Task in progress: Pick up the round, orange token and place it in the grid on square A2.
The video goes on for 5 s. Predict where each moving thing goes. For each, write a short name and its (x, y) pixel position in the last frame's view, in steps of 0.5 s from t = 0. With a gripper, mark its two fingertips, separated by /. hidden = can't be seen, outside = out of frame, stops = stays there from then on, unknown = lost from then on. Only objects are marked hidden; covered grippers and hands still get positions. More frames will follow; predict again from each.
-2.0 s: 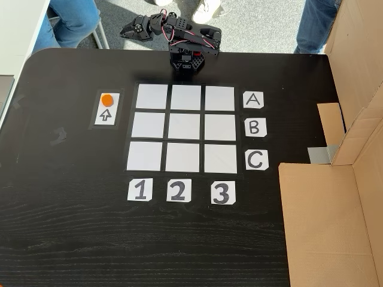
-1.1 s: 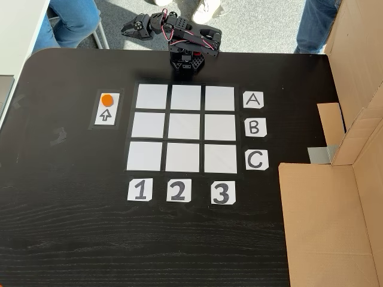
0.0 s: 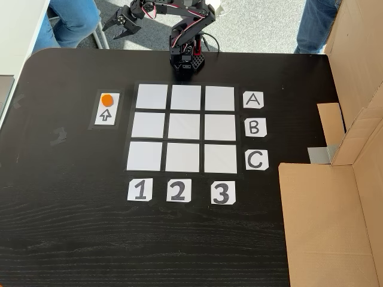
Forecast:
round orange token: (107, 100) (107, 100) (107, 100) (107, 100) (107, 100) (107, 100) (107, 100) (107, 100) (108, 99) (105, 95) (98, 87)
gripper: (112, 38)/(105, 33) (112, 48)/(96, 43) (106, 52)/(85, 49) (103, 61)/(83, 62) (107, 72)/(88, 77) (112, 83)/(94, 92) (114, 91)/(98, 101) (115, 97)/(100, 107) (113, 98)/(99, 106) (113, 99)/(107, 102) (101, 87)/(95, 90)

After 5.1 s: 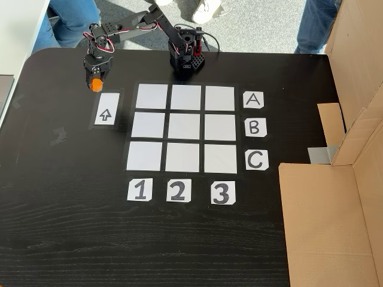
round orange token: (96, 85) (114, 80) (134, 73) (158, 75) (176, 81) (180, 86) (181, 89) (182, 91) stops
gripper: (100, 84)/(95, 87) (116, 80)/(113, 84) (133, 71)/(133, 75) (160, 77)/(162, 81) (173, 83)/(178, 86) (177, 86)/(183, 89) (179, 90)/(184, 93) (179, 90)/(191, 96) (176, 94)/(189, 101) (163, 101)/(172, 107) (125, 78)/(127, 80)

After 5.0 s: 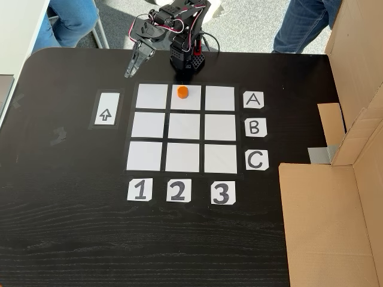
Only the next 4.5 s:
gripper: (125, 78)/(127, 80) (97, 30)/(91, 23) (109, 25)/(109, 25) (116, 39)/(116, 38) (118, 41)/(118, 41) stops

